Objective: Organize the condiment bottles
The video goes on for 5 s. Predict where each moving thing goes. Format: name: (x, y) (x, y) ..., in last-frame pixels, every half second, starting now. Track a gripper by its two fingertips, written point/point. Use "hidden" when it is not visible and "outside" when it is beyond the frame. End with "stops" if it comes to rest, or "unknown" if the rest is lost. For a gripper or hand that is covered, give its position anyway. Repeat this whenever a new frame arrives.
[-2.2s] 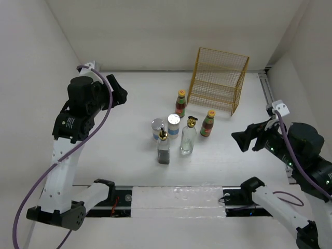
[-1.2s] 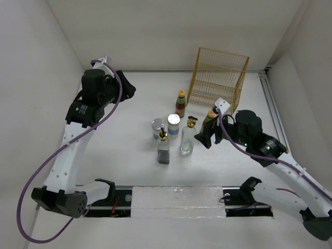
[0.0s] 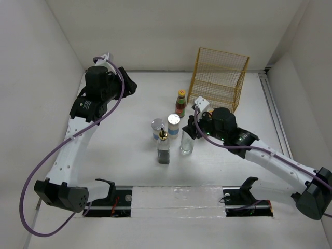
clear glass bottle with gold spout: (188, 137) (200, 119) (217, 75) (210, 57) (213, 49) (216, 42) (219, 42) (215, 48) (209, 58) (206, 63) (206, 63)
robot's left gripper: (126, 87)/(136, 84) (127, 85)/(136, 82) (125, 85)/(134, 82) (124, 93)/(133, 89) (117, 90)/(127, 85) (121, 92)/(132, 88) (121, 91)/(132, 87) (123, 92)/(133, 87) (123, 93)/(134, 89) (124, 91)/(135, 87) (128, 91)/(129, 90)
robot's right gripper: (182, 128)/(187, 123) (192, 116)/(197, 111) (213, 36)/(221, 34) (203, 32)/(210, 31) (212, 19)/(219, 18) (220, 4)/(227, 4) (221, 8)/(228, 8) (218, 12)/(225, 12) (203, 38)/(208, 37) (198, 42)/(214, 39) (195, 66)/(195, 66)

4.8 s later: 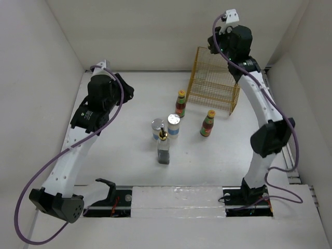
glass bottle with dark contents: (163, 148) (163, 148) (163, 148) (164, 144) (169, 121) (206, 66) (226, 58) (231, 53) (233, 50) (234, 46) (232, 44)
robot's left gripper: (127, 90)/(132, 88) (125, 94)/(134, 90) (125, 96)/(134, 91) (125, 97)/(135, 92) (125, 98)/(134, 94) (126, 99)/(135, 94) (126, 101)/(136, 96) stops
robot's right gripper: (208, 39)/(208, 39) (177, 125)/(186, 113) (160, 144)/(167, 131) (155, 138)/(160, 130) (156, 129)/(159, 123) (202, 37)/(210, 33) (223, 32)/(230, 31) (229, 20)/(237, 19) (232, 19)/(240, 19) (239, 6)/(247, 6) (240, 8)/(247, 10)

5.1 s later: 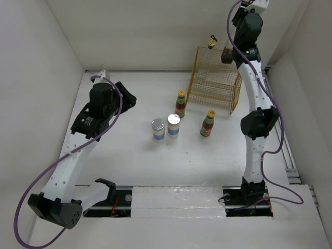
glass bottle with dark contents: (231, 44) (227, 55) (223, 67) stops
red sauce bottle with yellow cap: (181, 105) (181, 105) (181, 105) (181, 105) (181, 105) (181, 105) (180, 105) (180, 103) (187, 90) (204, 61) (205, 73)
robot's left gripper: (126, 102)/(135, 98) (126, 103)/(136, 98) (126, 103)/(136, 98) (126, 103)/(136, 98) (126, 102)/(133, 98) (127, 102)/(135, 98) (129, 103)/(137, 99) (131, 105)/(139, 102) stops
robot's right gripper: (242, 6)/(249, 8) (231, 28)/(238, 30) (226, 44)/(234, 46) (237, 26)/(254, 30) (190, 91)/(204, 84) (178, 110)/(189, 103) (176, 101)/(184, 96) (177, 98)/(183, 95) (185, 72)/(190, 69) (204, 47)/(210, 46) (204, 62)/(210, 61)

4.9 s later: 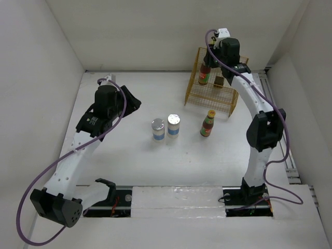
red sauce bottle with yellow cap: (205, 71) (204, 80) stops
red sauce bottle with yellow cap: (208, 124) (208, 124) (208, 124) (208, 124) (209, 121) (211, 113) (222, 79) (231, 70) (224, 85) stops
robot's right gripper: (205, 59)/(211, 58) (199, 73)/(210, 71) (207, 80)/(225, 77) (204, 116)/(219, 113) (206, 113)/(213, 112) (209, 103)/(216, 102) (226, 55)/(233, 55) (232, 53)/(239, 53) (224, 76)/(230, 75) (222, 68)/(236, 68) (183, 121)/(195, 110)

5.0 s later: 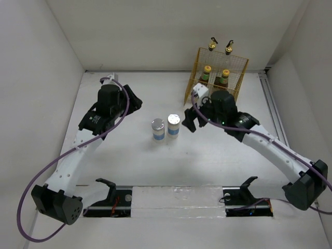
silver-lidded shaker with blue label: (173, 126) (173, 126) (173, 125) (191, 84) (198, 85) (199, 88) (199, 91) stops
silver-lidded shaker with blue label: (158, 130) (158, 130) (158, 130) (158, 130) (158, 130) (158, 130) (158, 130) (158, 130) (158, 130) (182, 113) (218, 88)
robot's left gripper: (132, 105)/(141, 101) (133, 106)/(142, 102) (133, 106)/(142, 102) (132, 105)/(141, 101) (132, 106)/(141, 102) (132, 106)/(141, 102) (132, 106)/(141, 102) (133, 103)/(136, 101) (125, 105)/(138, 99) (127, 108)/(141, 102) (127, 109)/(145, 101)
robot's right gripper: (183, 121)/(195, 110) (170, 133)/(180, 121) (168, 122)/(176, 115) (190, 75)/(201, 70) (193, 81)/(203, 77) (193, 86)/(203, 82) (192, 86)/(205, 81) (163, 125)/(173, 112) (152, 136)/(160, 123) (171, 110)/(180, 103) (215, 84)/(226, 82)

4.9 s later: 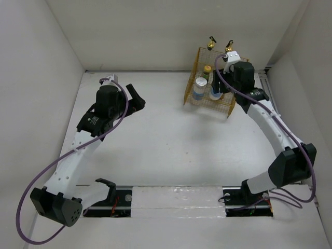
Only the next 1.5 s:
silver-lidded shaker with blue label: (217, 87) (220, 91) (218, 96) (218, 98)
robot's right gripper: (213, 83)/(224, 81) (218, 85)/(229, 83) (211, 95)/(225, 92) (213, 86)/(231, 82)

